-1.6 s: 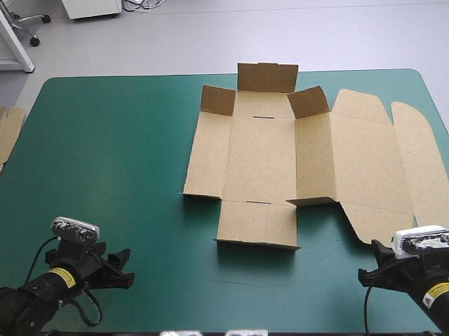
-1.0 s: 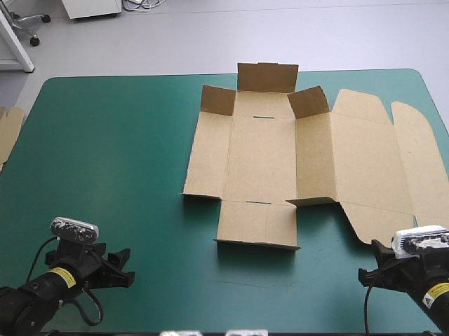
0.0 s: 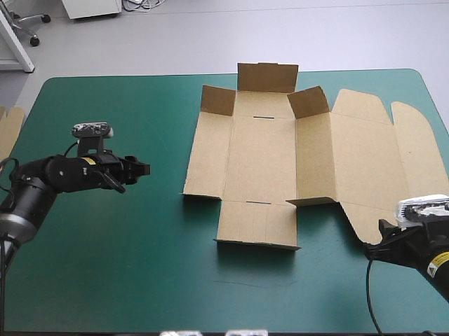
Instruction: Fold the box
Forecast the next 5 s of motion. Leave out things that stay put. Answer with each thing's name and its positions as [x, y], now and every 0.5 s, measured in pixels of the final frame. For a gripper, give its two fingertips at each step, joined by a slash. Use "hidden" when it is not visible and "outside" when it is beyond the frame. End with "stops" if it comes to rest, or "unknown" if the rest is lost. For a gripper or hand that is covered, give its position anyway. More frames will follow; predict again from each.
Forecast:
brown cardboard box: [309, 160] [309, 160] [309, 160] [309, 160] [309, 160] [312, 160] [310, 175] [282, 199] [239, 202] [216, 207] [221, 213]
left gripper: [133, 158]/[135, 162] [160, 158]/[159, 162] [186, 158]/[181, 163] [199, 162]/[192, 170] [210, 161]/[202, 169] [212, 156]/[209, 161] [208, 150]/[205, 152] [188, 142]/[185, 141] [172, 130]/[170, 127] [173, 117]/[173, 114] [184, 117]/[183, 114]
right gripper: [379, 223]/[382, 220] [378, 223]/[381, 220] [377, 224]/[380, 221] [379, 225]/[382, 222] [381, 224]/[385, 221] [382, 224]/[385, 221] [382, 224]/[385, 221] [382, 224]/[385, 221] [381, 224]/[385, 221] [382, 223]/[386, 220] [388, 219]/[392, 216]

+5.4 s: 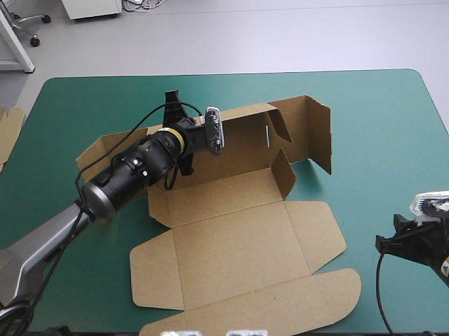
brown cardboard box: [224, 218] [224, 217] [219, 207] [220, 211] [221, 216] [223, 216] [225, 217] stops
left gripper: [191, 127]/[189, 124] [197, 122]/[197, 118] [195, 114]/[196, 110] [192, 120]/[192, 116] [190, 125]/[189, 121] [196, 124]/[195, 121] [201, 124]/[201, 120] [206, 125]/[206, 121] stops
right gripper: [394, 217]/[397, 214] [389, 212]/[393, 209] [382, 207]/[385, 205] [366, 147]/[368, 144] [350, 91]/[351, 87] [335, 96]/[336, 93] [321, 102]/[321, 99] [314, 105]/[315, 102] [319, 106]/[320, 102] [318, 122]/[319, 119] [323, 132]/[324, 128]

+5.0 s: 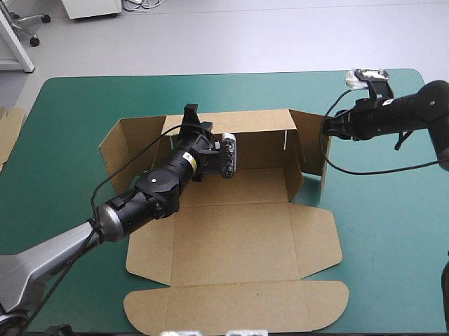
right gripper: [323, 131]/[324, 127] [324, 141]/[324, 137] [340, 114]/[341, 110] [338, 96]/[339, 92] [335, 100]/[336, 96] [324, 106]/[324, 102] [314, 128]/[314, 124] [305, 147]/[305, 143] [303, 155]/[302, 151] [296, 160]/[296, 156] [287, 161]/[287, 157]

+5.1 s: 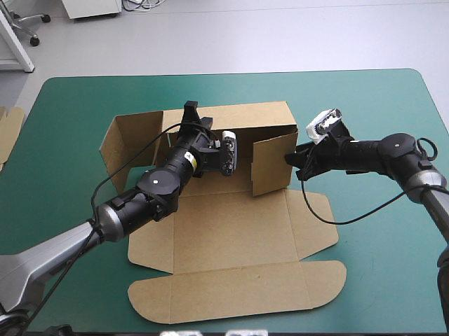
brown cardboard box: [222, 210] [231, 206] [232, 206] [234, 207] [241, 206] [246, 206] [246, 206] [257, 217] [251, 213] stops
left gripper: [208, 122]/[208, 118] [208, 122]/[208, 118] [209, 122]/[209, 118] [212, 123]/[212, 118] [216, 126]/[216, 121] [219, 128]/[219, 123] [221, 128]/[221, 123] [260, 144]/[261, 129] [239, 97]/[242, 86] [123, 32]/[139, 41] [46, 73]/[65, 77]
right gripper: [286, 161]/[285, 157] [290, 149]/[290, 145] [287, 143]/[286, 139] [279, 144]/[277, 140] [280, 137]/[289, 132] [284, 131]/[297, 126] [292, 127]/[302, 125] [285, 132]/[295, 129] [287, 129]/[295, 128] [290, 129]/[296, 127] [293, 125]/[299, 123]

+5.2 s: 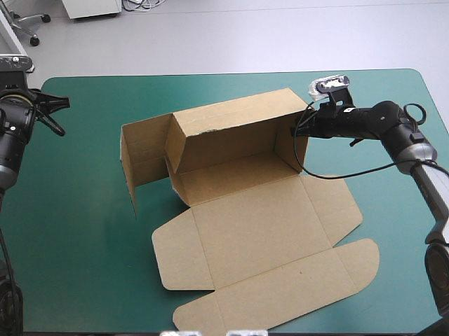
brown cardboard box: [250, 211] [259, 207] [268, 206] [275, 209] [275, 204] [273, 198] [271, 193] stops
left gripper: [18, 88]/[37, 90] [37, 108]/[49, 111] [52, 121]/[59, 124] [61, 123]/[65, 126] [64, 125]/[68, 128] [65, 127]/[69, 130] [68, 129]/[72, 132] [70, 130]/[74, 132] [71, 129]/[75, 132] stops
right gripper: [295, 123]/[300, 122] [306, 117]/[311, 116] [315, 114]/[319, 113] [318, 116]/[322, 115] [314, 116]/[320, 114] [308, 114]/[317, 113] [319, 111]/[321, 98] [315, 121]/[310, 98] [300, 111]/[312, 102] [297, 117]/[315, 112] [298, 128]/[315, 123]

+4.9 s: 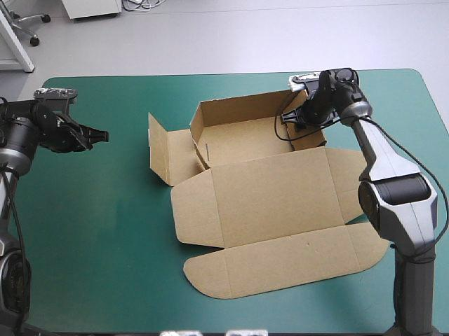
brown cardboard box: [271, 192] [269, 192] [270, 188] [282, 169] [289, 166] [291, 176] [293, 186] [288, 186] [280, 186] stops
left gripper: [72, 127]/[76, 129] [72, 127]/[76, 129] [73, 128]/[77, 130] [73, 129]/[77, 132] [95, 133]/[98, 136] [129, 139]/[131, 143] [164, 145]/[164, 149] [175, 137]/[175, 142] [183, 130]/[183, 136] [191, 129]/[192, 135] [199, 125]/[200, 131]
right gripper: [297, 129]/[316, 123] [304, 127]/[311, 124] [308, 121]/[314, 118] [329, 98]/[334, 96] [342, 94]/[347, 93] [348, 105]/[353, 104] [354, 116]/[358, 115] [348, 115]/[353, 113] [343, 113]/[348, 112] stops

